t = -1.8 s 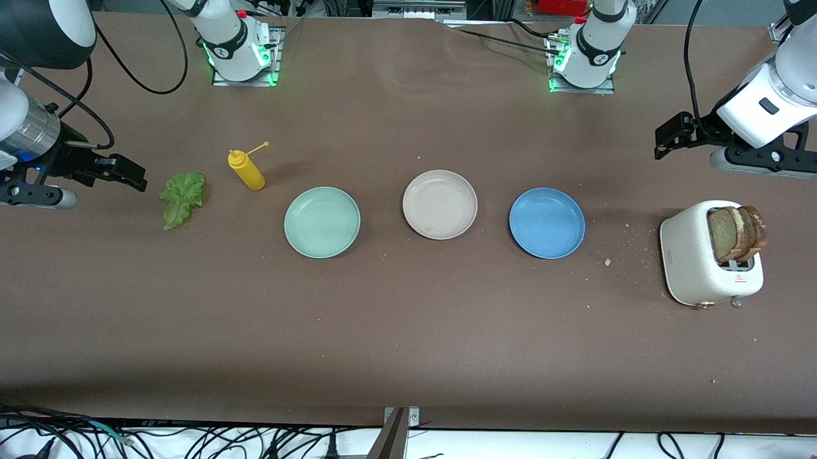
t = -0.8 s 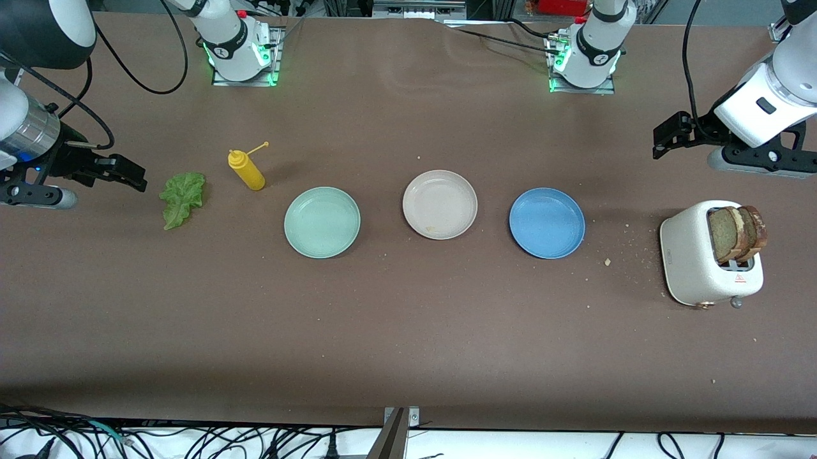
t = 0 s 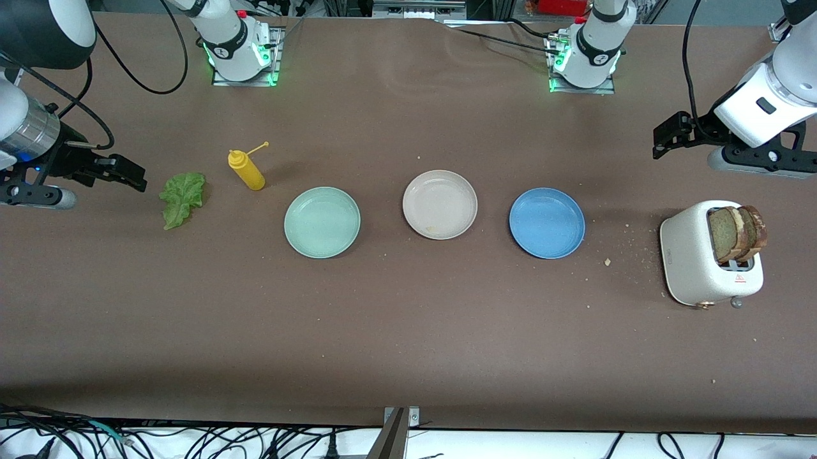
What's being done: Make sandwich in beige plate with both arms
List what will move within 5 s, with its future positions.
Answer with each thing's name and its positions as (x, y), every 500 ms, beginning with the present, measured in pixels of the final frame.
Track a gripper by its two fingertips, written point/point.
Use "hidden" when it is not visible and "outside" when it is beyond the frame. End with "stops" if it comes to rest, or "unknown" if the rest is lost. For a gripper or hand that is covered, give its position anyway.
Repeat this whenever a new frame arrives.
robot's left gripper: (656, 154)/(708, 160) (656, 154)/(708, 160) (656, 154)/(708, 160) (656, 154)/(708, 160) (658, 153)/(709, 159) (658, 153)/(710, 159) (658, 153)/(710, 159) (659, 153)/(710, 159) (673, 172)/(724, 175) (710, 218)/(758, 223) (710, 233)/(756, 237)

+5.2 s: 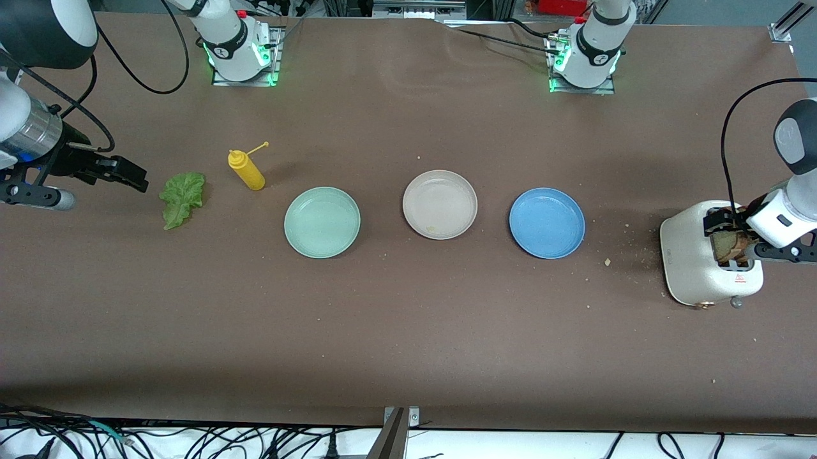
slice of bread: (723, 235) (723, 234) (724, 230) (692, 210) (593, 190) (482, 177) (443, 177) (433, 187) (437, 199) stops
robot's left gripper: (708, 232)/(751, 235) (719, 231)/(731, 232) (732, 225)/(736, 225) (724, 199)/(729, 200) (583, 181)/(586, 182) (482, 177)/(485, 178) (450, 182)/(452, 183) (444, 195)/(447, 198) (448, 201)/(461, 216) (481, 213)/(503, 236) (535, 218)/(575, 234)
robot's right gripper: (96, 181)/(143, 188) (96, 181)/(143, 188) (96, 181)/(143, 188) (96, 181)/(143, 188) (95, 181)/(142, 188) (86, 180)/(133, 185) (101, 186)/(145, 175) (135, 193)/(156, 158) (178, 184)/(184, 145) (191, 173)/(195, 138) (219, 176)/(222, 143)

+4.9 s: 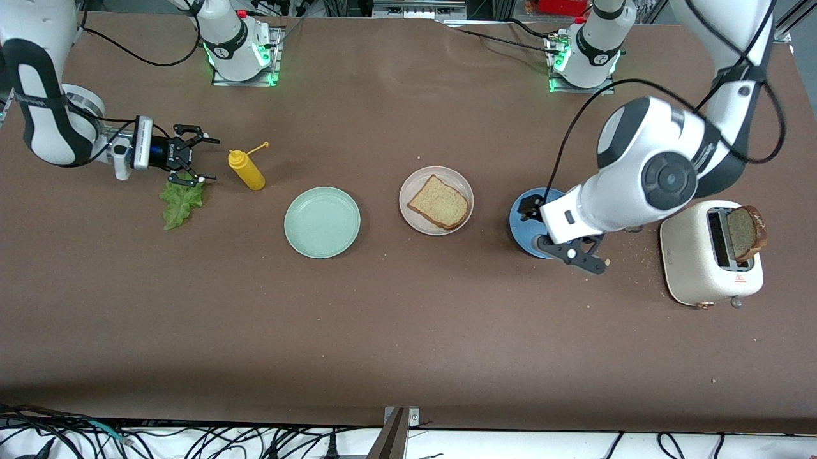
yellow mustard bottle: (248, 171) (248, 171) (248, 171) (255, 178) (263, 201) (278, 217) (322, 211) (352, 203) (367, 197) (374, 196) (365, 206)
robot's left gripper: (527, 216)/(565, 234) (599, 197)/(647, 206) (631, 146)/(681, 150) (618, 147)/(667, 152) (612, 150)/(661, 155) (642, 160)/(691, 162) stops
robot's right gripper: (217, 176)/(220, 143) (229, 177)/(232, 145) (246, 182)/(249, 151) (257, 183)/(258, 172) (267, 206)/(268, 201) (276, 223)/(276, 219) (321, 218)/(322, 215) (363, 207)/(364, 205) (371, 203)/(372, 201) stops

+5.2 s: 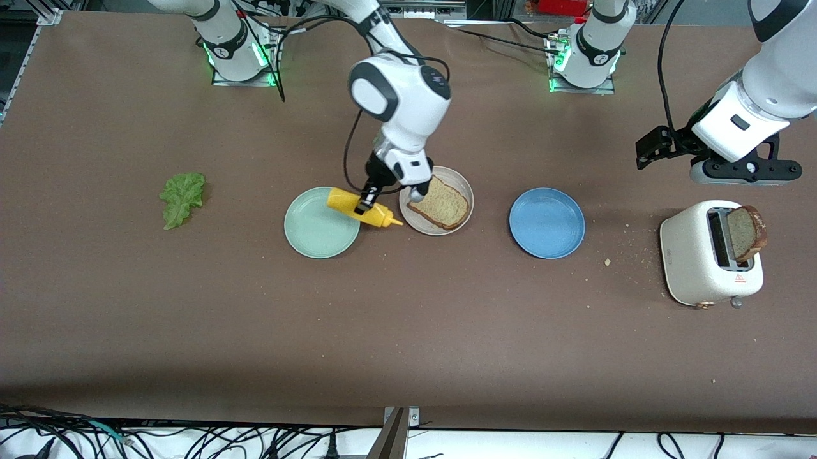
yellow mustard bottle: (361, 209) (320, 203) (280, 197) (239, 191) (246, 191) stops
robot's right gripper: (359, 211)/(360, 209) (294, 229)/(295, 225) (247, 219)/(248, 215) (241, 195)/(241, 192) (252, 193)/(252, 190) (251, 190)/(251, 187) (254, 190)/(254, 187) (253, 197)/(254, 184) (244, 206)/(245, 173) (194, 210)/(193, 175) (167, 220)/(164, 183)

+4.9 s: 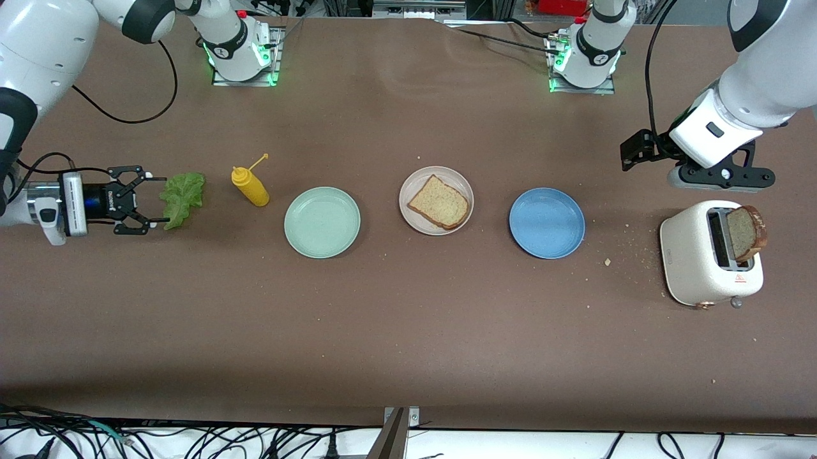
robot's right gripper: (172, 217)/(169, 180) (153, 229)/(153, 193) (122, 233)/(145, 209) (125, 229)/(159, 216) (157, 209)/(188, 205) (171, 202)/(200, 199) (162, 198)/(192, 195) (171, 197)/(187, 196) (179, 197)/(180, 197) (166, 198)/(166, 198) (146, 193)/(147, 193)

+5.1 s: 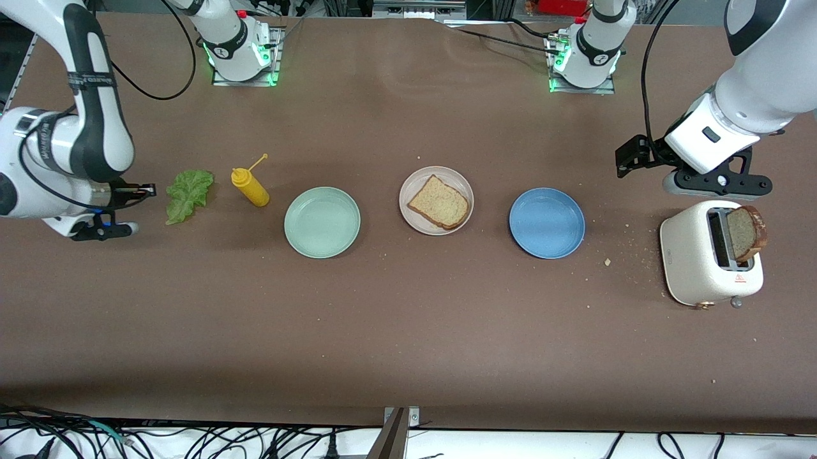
green lettuce leaf: (189, 195) (189, 195) (189, 195) (189, 194) (185, 193) (174, 195) (177, 184) (246, 174) (325, 172) (398, 178) (416, 181)
robot's right gripper: (151, 192)/(152, 192) (171, 195)/(192, 194) (173, 190)/(205, 189) (176, 188)/(206, 187) (187, 189)/(193, 188) (169, 188)/(170, 188) (155, 174)/(157, 174) (237, 160)/(238, 160) (337, 163)/(338, 164) (412, 171)/(413, 172) (413, 176)/(413, 177)

